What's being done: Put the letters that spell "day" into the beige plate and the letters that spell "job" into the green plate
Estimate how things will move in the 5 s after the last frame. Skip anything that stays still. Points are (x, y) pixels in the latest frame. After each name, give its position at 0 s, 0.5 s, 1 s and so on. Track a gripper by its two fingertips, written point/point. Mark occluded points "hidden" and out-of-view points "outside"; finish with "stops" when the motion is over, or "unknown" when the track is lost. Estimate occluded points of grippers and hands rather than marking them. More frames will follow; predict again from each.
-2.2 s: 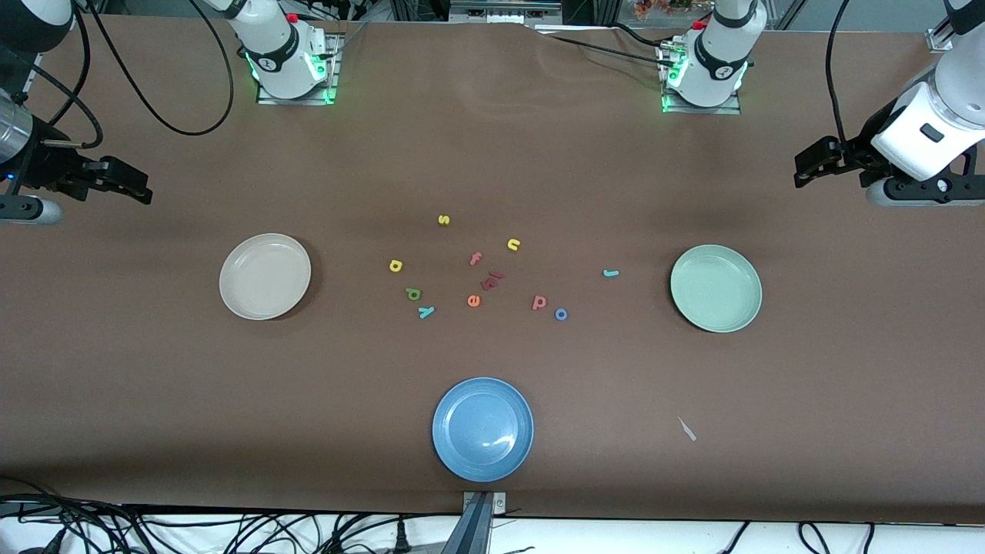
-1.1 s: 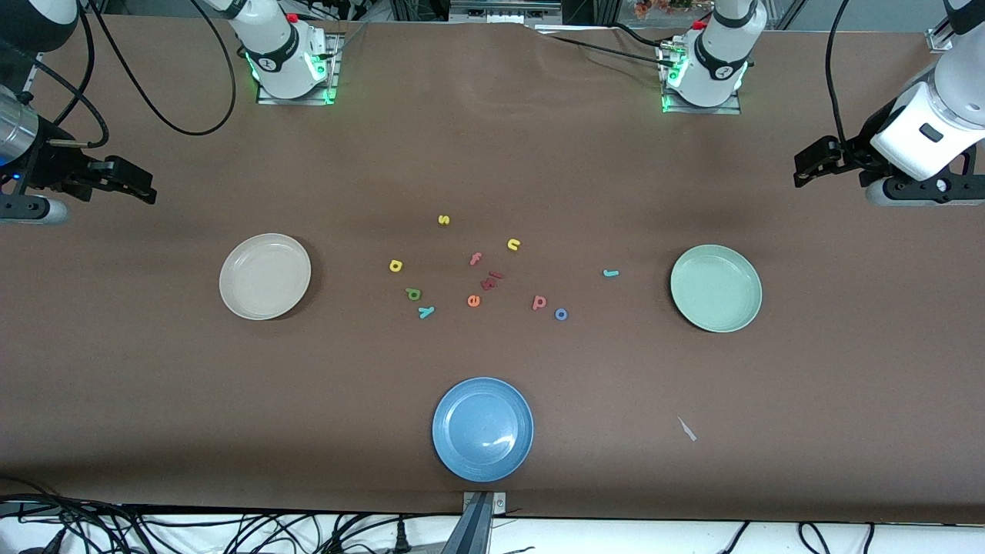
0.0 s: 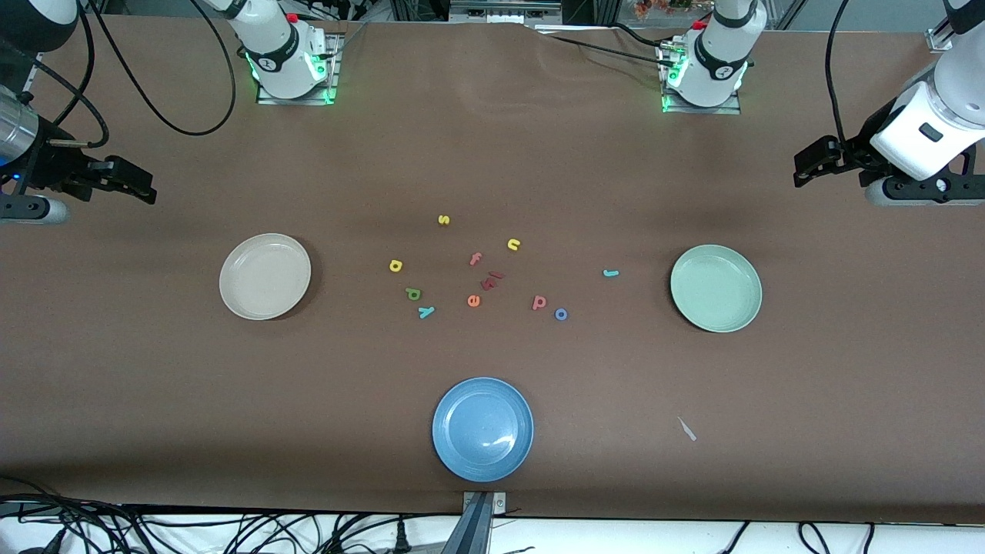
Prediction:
robot's left gripper: (797, 181)/(857, 180) (797, 181)/(857, 180) (797, 181)/(858, 181) (797, 182)/(857, 182) (797, 182)/(857, 182) (796, 182)/(856, 182) (796, 181)/(857, 183) (798, 181)/(859, 185) (798, 181)/(859, 185) (794, 183)/(855, 188) (770, 195)/(828, 201)

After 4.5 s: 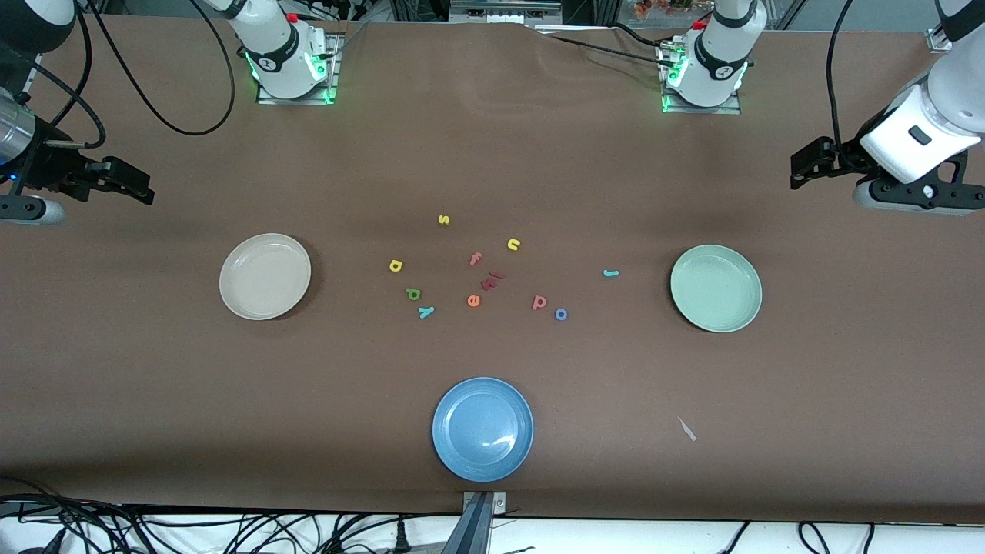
robot's left gripper: (794, 183)/(855, 188) (773, 194)/(831, 200) (695, 234)/(749, 244) (609, 281)/(658, 285) (585, 298)/(629, 302) (565, 311)/(608, 305) (557, 309)/(584, 296) (552, 318)/(572, 306) (547, 319)/(565, 309) (552, 317)/(561, 311) (571, 321)/(581, 316)
robot's right gripper: (91, 196)/(149, 199) (91, 200)/(151, 202) (168, 237)/(222, 234) (290, 254)/(339, 259) (364, 262)/(406, 272) (365, 263)/(402, 274) (368, 260)/(405, 269) (371, 260)/(406, 266) (374, 261)/(404, 266) stops

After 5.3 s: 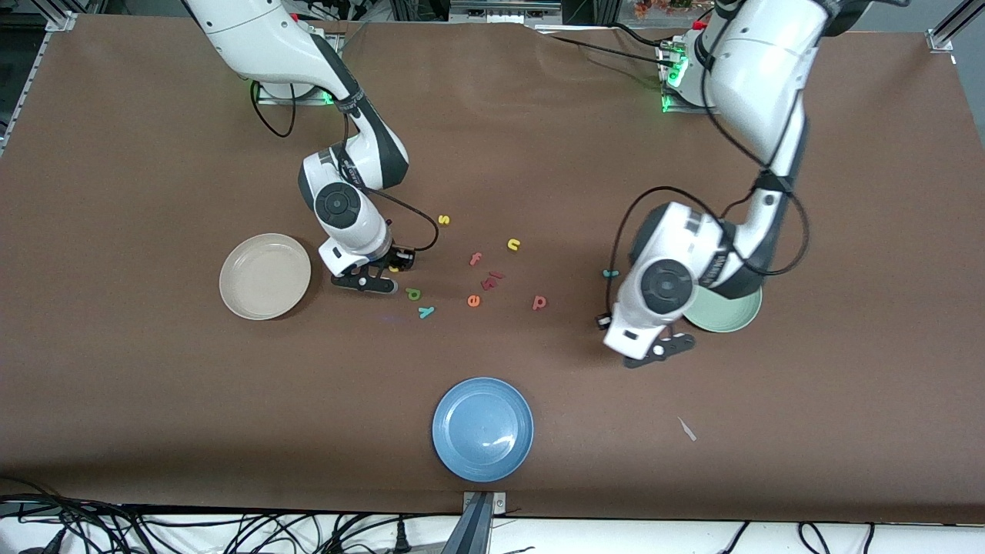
yellow letter d: (396, 265) (395, 267) (392, 270) (326, 286) hidden hidden hidden (274, 282) stops
robot's left gripper: (620, 318)/(632, 314) (699, 290)/(712, 287) (698, 284)/(711, 282) (680, 290)/(719, 280) (623, 282)/(656, 259) (602, 287)/(623, 255) (600, 284)/(612, 258) (605, 275)/(608, 270) (619, 275)/(622, 270) (674, 281)/(678, 276) (733, 279)/(739, 275)
robot's right gripper: (381, 265)/(401, 268) (387, 268)/(398, 270) (388, 271)/(400, 273) (317, 288)/(330, 287) (261, 283)/(274, 281) (252, 275)/(270, 273) (268, 275)/(311, 264) (347, 286)/(385, 266) (379, 301)/(412, 276) (386, 309)/(417, 284) (393, 311)/(422, 286)

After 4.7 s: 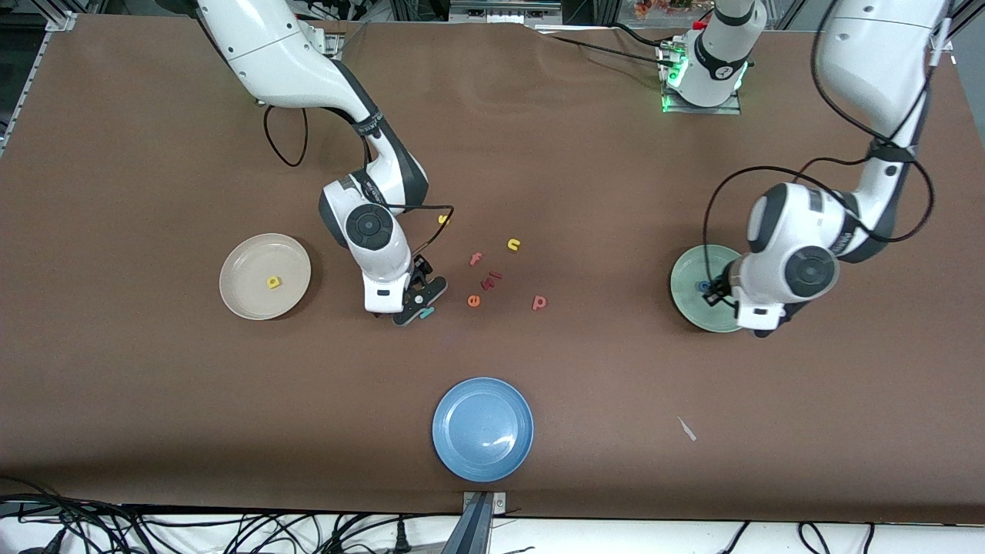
robot's left gripper: (711, 284)/(716, 279) (727, 279)/(740, 272) (698, 290)/(737, 272) (615, 284)/(658, 276) (551, 298)/(591, 289) (527, 299)/(564, 292) (528, 294)/(559, 292) (528, 300)/(552, 299) (532, 301)/(545, 301) (577, 306)/(589, 305) (671, 295)/(684, 294)
robot's right gripper: (388, 311)/(419, 285) (395, 311)/(420, 289) (399, 308)/(418, 291) (402, 307)/(419, 291) (404, 306)/(420, 291) (407, 303)/(419, 293) (408, 303)/(417, 295) (363, 319)/(374, 311) (287, 315)/(299, 308) (265, 290)/(281, 284) (245, 289)/(285, 275)

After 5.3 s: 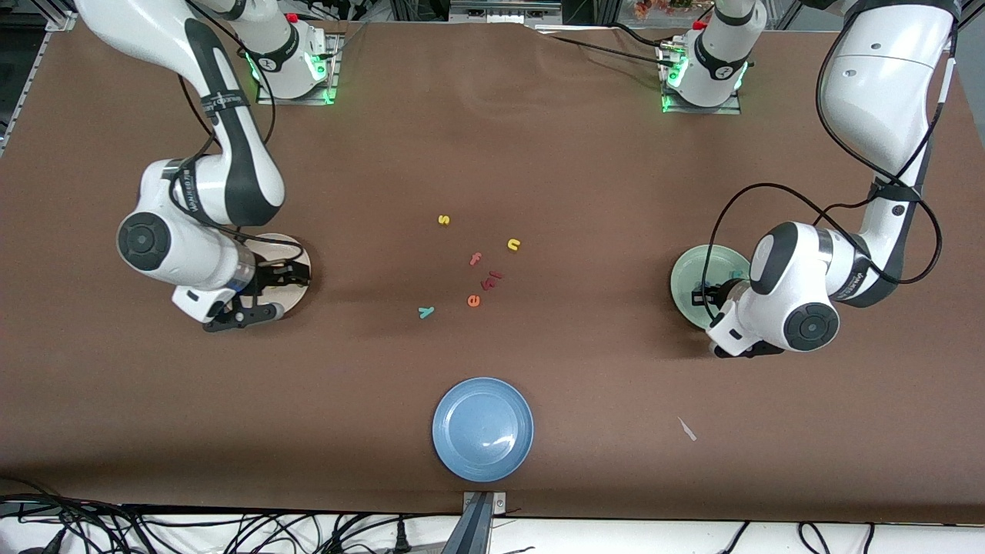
robot's left gripper: (702, 289)/(715, 288) (704, 289)/(716, 288) (699, 290)/(712, 289) (692, 297)/(728, 295) (741, 279)/(793, 275) (785, 207)/(847, 203) (794, 220)/(857, 220) (795, 185)/(858, 186) stops
robot's right gripper: (260, 291)/(303, 281) (334, 295)/(376, 291) (383, 298)/(424, 294) (402, 312)/(442, 305) (401, 314)/(440, 306) (408, 316)/(436, 311) (411, 317)/(435, 312) (413, 317)/(434, 313) (417, 317)/(433, 313) (411, 317)/(426, 314) (350, 324)/(366, 319)

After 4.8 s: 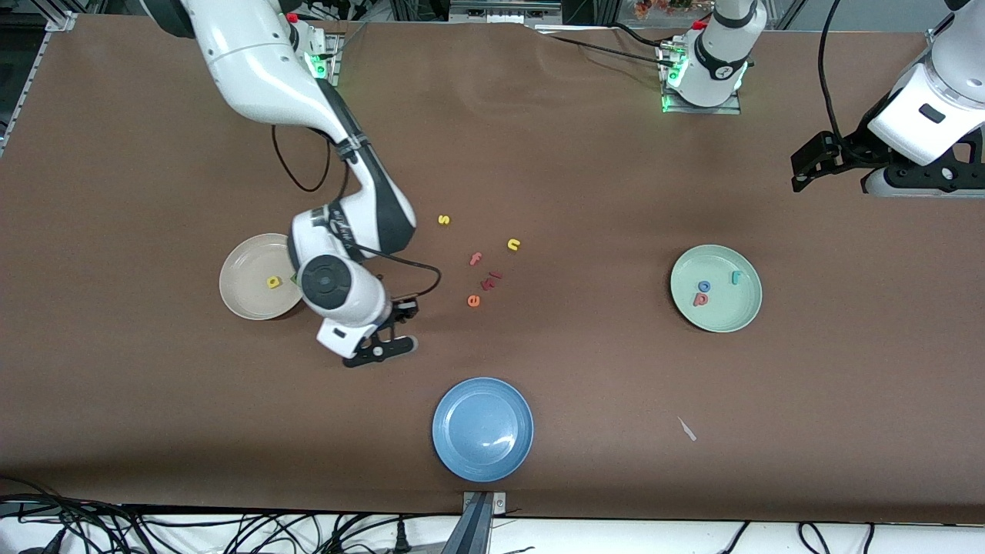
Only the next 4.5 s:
robot's right gripper: (384, 324)/(400, 319) (306, 309)/(321, 303) (254, 277)/(269, 272) (236, 291)/(276, 279) (238, 296)/(282, 283) (226, 297)/(273, 281) (143, 216)/(200, 202) (89, 175)/(152, 168) (75, 169)/(138, 168) (89, 174)/(148, 172)

